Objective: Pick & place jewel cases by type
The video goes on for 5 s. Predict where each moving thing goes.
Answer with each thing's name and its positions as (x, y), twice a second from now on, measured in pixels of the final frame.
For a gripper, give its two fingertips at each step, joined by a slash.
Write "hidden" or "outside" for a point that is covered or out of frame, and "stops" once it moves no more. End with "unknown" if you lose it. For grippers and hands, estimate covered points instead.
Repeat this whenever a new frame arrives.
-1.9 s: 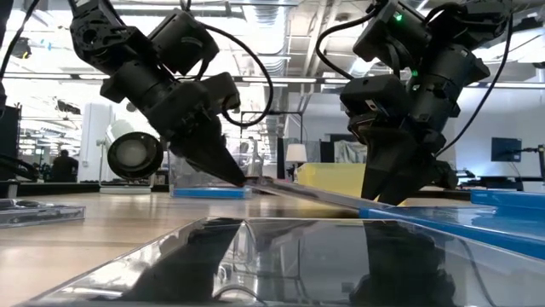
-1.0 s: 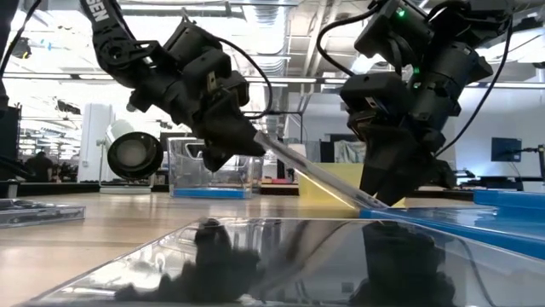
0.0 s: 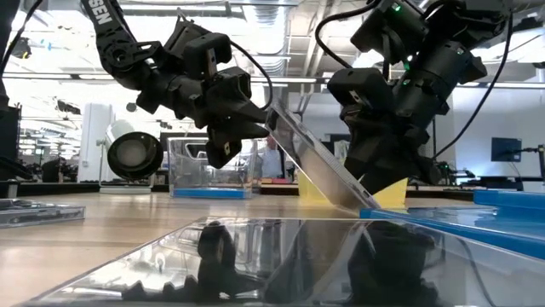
clear jewel case with black tray: (322, 159) (320, 157) (320, 159) (318, 162) (317, 165) (313, 174) (315, 170) (313, 170) (306, 175) (303, 177) (313, 175)
robot's left gripper: (267, 131)/(266, 120) (264, 132)/(263, 116) (261, 136)/(259, 105) (261, 141)/(264, 106) (260, 145)/(267, 109) (256, 156)/(265, 127) (260, 148)/(264, 134) (261, 148)/(265, 136) (260, 154)/(264, 143) (259, 156)/(264, 144) (266, 142)/(267, 138)
robot's right gripper: (339, 187)/(350, 197) (336, 184)/(348, 195) (349, 192)/(360, 202) (339, 184)/(350, 196) (336, 183)/(348, 194) (333, 181)/(344, 193) (333, 181)/(344, 193) (332, 180)/(343, 192) (324, 165)/(335, 178) (319, 116)/(327, 132) (370, 131)/(379, 143)

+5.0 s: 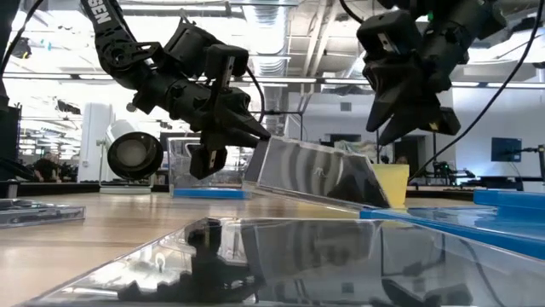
clear jewel case with black tray: (313, 175) (307, 173) (313, 156) (318, 125) (317, 125) (323, 115) (324, 107) (324, 105) stops
robot's left gripper: (266, 142)/(267, 138) (262, 137)/(263, 132) (265, 122)/(265, 117) (267, 92)/(267, 88) (265, 93)/(265, 88) (268, 86)/(267, 81) (268, 86)/(267, 80) (268, 86)/(267, 80) (268, 86)/(267, 80) (271, 78)/(269, 68) (269, 75)/(266, 62)
robot's right gripper: (370, 131)/(379, 143) (394, 144)/(399, 154) (398, 103)/(400, 117) (380, 95)/(381, 111) (372, 76)/(373, 96) (368, 61)/(368, 87) (365, 55)/(365, 70) (365, 58)/(365, 67) stops

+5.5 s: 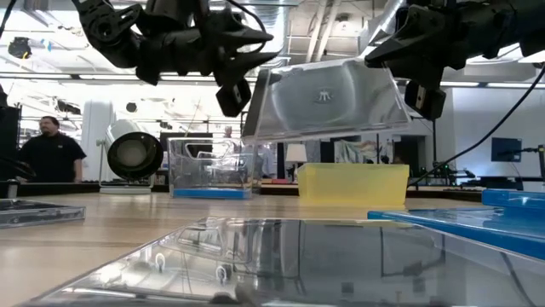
clear jewel case with black tray: (324, 101) (323, 101) (318, 101) (310, 101) (322, 94) (344, 106) (346, 132) (343, 151) (338, 160) (336, 163) (335, 166)
robot's left gripper: (275, 52)/(272, 39) outside outside outside outside (150, 6)/outside (159, 13)/outside (163, 15)/outside stops
robot's right gripper: (367, 62)/(367, 68) (365, 63)/(365, 69) (363, 64)/(363, 70) (351, 69)/(351, 75) (359, 66)/(360, 71) (373, 80)/(375, 83) (374, 108)/(376, 110) (361, 122)/(363, 124) (346, 137)/(349, 139) (340, 142)/(343, 144) (336, 144)/(341, 147)

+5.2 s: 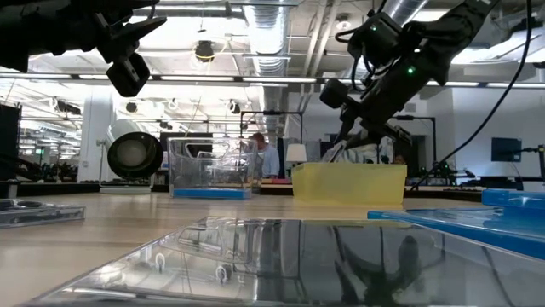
blue plastic disc case: (524, 200) (524, 200) (524, 200) (524, 200) (524, 200) (524, 200) (524, 200) (524, 200) (524, 200) (517, 199) (479, 195)
clear reflective jewel case: (308, 264) (308, 264) (308, 264) (308, 264) (308, 264) (308, 264) (308, 264) (308, 264) (308, 264) (308, 264) (292, 265)
robot's left gripper: (165, 15)/outside (165, 15)/outside (165, 17)/(159, 2) (168, 24)/(163, 9) (170, 31)/(165, 17) (170, 34)/(166, 20) (170, 36)/(165, 22) (169, 43)/(165, 28) stops
robot's right gripper: (335, 143)/(341, 148) (344, 143)/(353, 148) (336, 125)/(345, 130) (350, 57)/(357, 66) (519, 75)/(520, 90) outside outside outside outside outside outside

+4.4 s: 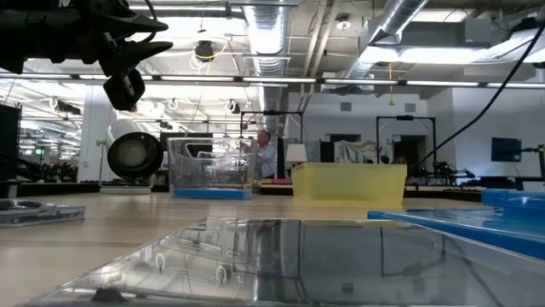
blue plastic disc case: (524, 200) (489, 195) (438, 196) (425, 196) (425, 196) (425, 196) (407, 194) (364, 196) (346, 198) stops
blue plastic disc case: (483, 228) (483, 228) (453, 238) (447, 240) stops
clear reflective jewel case: (308, 264) (308, 264) (225, 265) (209, 265) stops
robot's left gripper: (172, 41)/(168, 27) (171, 43)/(167, 29) (171, 47)/(167, 33) (167, 66)/(164, 52) (168, 71)/(165, 58) (167, 69)/(165, 55) (155, 94)/(155, 80) (141, 123)/(143, 111) (136, 141)/(142, 128) (144, 182)/(165, 154) (207, 211)/(239, 174)
robot's right gripper: outside outside outside outside (508, 186)/(521, 181) (468, 202)/(481, 199) (458, 213)/(470, 211) (416, 204)/(429, 207) (384, 190)/(397, 196) (371, 182)/(384, 190) (376, 184)/(389, 192)

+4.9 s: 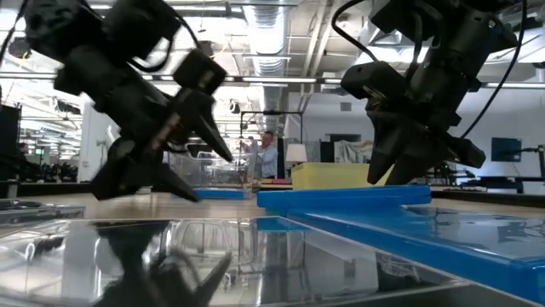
blue plastic disc case: (344, 198) (344, 198) (344, 198) (344, 198) (321, 194) (299, 185) (300, 184) (326, 161) (329, 152) (333, 136) (338, 117)
robot's left gripper: (200, 197)/(230, 160) (234, 211)/(266, 174) (245, 214)/(276, 180) (261, 213)/(292, 178) (265, 211)/(294, 176) (270, 205)/(292, 178) (273, 201)/(288, 183) (296, 170)/(307, 151) (312, 143)/(317, 129) (314, 137)/(315, 134) (322, 118)/(323, 115)
robot's right gripper: (373, 183)/(386, 191) (383, 187)/(396, 195) (377, 183)/(390, 192) (384, 186)/(397, 194) (363, 204)/(377, 214) (359, 199)/(372, 208) (372, 141)/(381, 151) (400, 134)/(409, 142) (417, 147)/(425, 154) (425, 152)/(434, 158) (434, 152)/(443, 158)

